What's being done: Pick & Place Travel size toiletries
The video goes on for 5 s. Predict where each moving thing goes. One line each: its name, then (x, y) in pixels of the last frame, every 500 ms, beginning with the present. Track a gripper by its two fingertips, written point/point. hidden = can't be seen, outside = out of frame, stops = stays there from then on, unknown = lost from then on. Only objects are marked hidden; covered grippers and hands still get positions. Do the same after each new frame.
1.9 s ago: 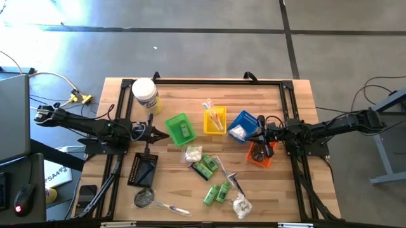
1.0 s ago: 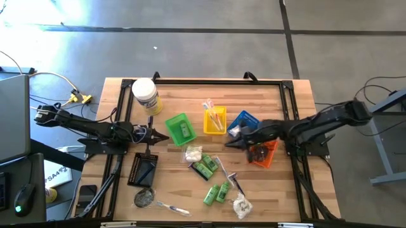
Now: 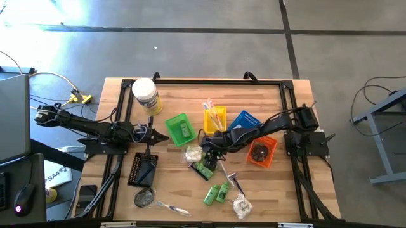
small green bottle: (210, 163) hidden hidden hidden hidden hidden (210, 146) (228, 136) (234, 130) (208, 122) (185, 125)
robot's left gripper: (170, 138)/(170, 138) (170, 138)/(170, 138) (170, 138)/(170, 138) (170, 138)/(170, 138) (169, 138)/(169, 138) (169, 138)/(169, 138) (169, 139)/(169, 139) (169, 139)/(169, 139) (170, 138)/(170, 138) (167, 146)/(167, 146) (163, 155)/(163, 155)
robot's right gripper: (204, 159)/(207, 152) (204, 165)/(207, 158) (203, 161)/(206, 154) (208, 163)/(210, 155) (209, 164)/(211, 155) (206, 159)/(207, 153) (211, 145)/(211, 139) (236, 134)/(235, 128) (234, 135)/(233, 128) (205, 127)/(207, 121) (181, 130)/(184, 125)

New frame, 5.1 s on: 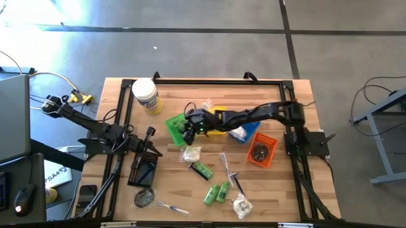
small green bottle: (181, 126) (178, 129) (178, 130) (177, 134) stops
robot's left gripper: (163, 156)/(163, 156) (163, 154)/(163, 154) (164, 155)/(164, 155) (164, 155)/(164, 155) (164, 156)/(164, 156) (164, 157)/(164, 157) (164, 157)/(164, 157) (165, 155)/(165, 155) (175, 152)/(175, 152) (194, 168)/(193, 171) (200, 176)/(198, 179)
robot's right gripper: (179, 131)/(182, 126) (177, 132)/(181, 128) (177, 134)/(180, 129) (175, 134)/(179, 128) (173, 130)/(173, 125) (211, 135)/(211, 135) (239, 131)/(239, 131) (242, 134)/(242, 134) stops

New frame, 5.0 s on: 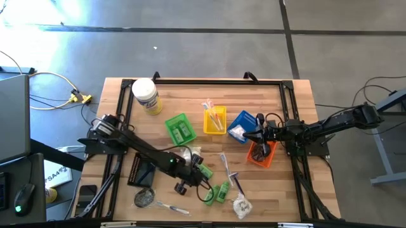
dark blue disposable razor: hidden hidden hidden hidden hidden hidden (166, 172) (153, 169) hidden hidden hidden
robot's left gripper: (200, 176)/(198, 179) (201, 173)/(200, 176) (199, 172)/(197, 175) (192, 174)/(191, 176) (190, 175)/(190, 176) (184, 178)/(184, 178) (159, 165)/(159, 165) (139, 158)/(139, 159) (139, 161)/(138, 161) (144, 170)/(143, 170) (142, 167)/(141, 167)

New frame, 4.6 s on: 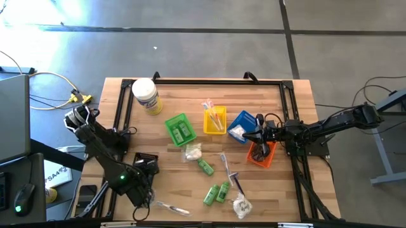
robot's left gripper: (145, 171)/(145, 171) (142, 167)/(141, 167) (145, 165)/(142, 165) (146, 156)/(140, 158) (155, 165)/(153, 168) (169, 145)/(169, 145) (170, 134)/(170, 134) (167, 132)/(167, 132) (162, 136)/(162, 136) (159, 136)/(159, 136) (159, 131)/(159, 131)

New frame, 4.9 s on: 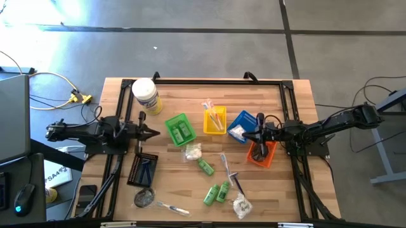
robot's left gripper: (160, 133)/(160, 133) (160, 132)/(160, 132) (160, 133)/(160, 133) (160, 133)/(160, 133) (160, 132)/(160, 132) (157, 140)/(157, 140) (158, 155)/(158, 155) (155, 188)/(155, 188) (149, 201)/(150, 212) (148, 201)/(149, 212) (149, 206)/(149, 207)
robot's right gripper: (242, 135)/(242, 135) (242, 134)/(242, 134) (241, 135)/(241, 135) (234, 136)/(234, 136) (232, 138)/(232, 138) stops

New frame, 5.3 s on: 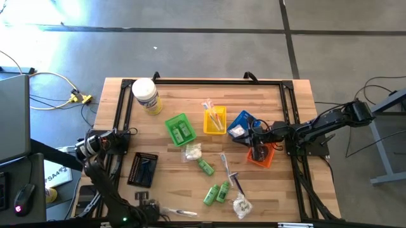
clear bag of dark hair ties: (150, 207) (171, 195) (191, 181) (212, 164) (220, 158) (220, 157) (219, 157) (219, 155) (230, 140) (239, 137) (249, 138)
robot's left gripper: (150, 215)/(150, 215) (164, 202)/(164, 202) (190, 186)/(190, 186) (210, 166)/(210, 166) (212, 164)/(212, 164) (213, 164)/(213, 164) (208, 159)/(202, 166) (175, 161)/(172, 166) (164, 138)/(164, 138) (165, 131)/(165, 131) (166, 135)/(166, 135)
robot's right gripper: (232, 140)/(232, 140) (233, 145)/(233, 145) (236, 156)/(235, 147) (228, 162)/(228, 151) (225, 165)/(225, 155) (225, 161)/(224, 160) (224, 160)/(224, 160) (225, 157)/(225, 157) (232, 142)/(232, 141) (252, 133)/(252, 132) (255, 138)/(255, 138)

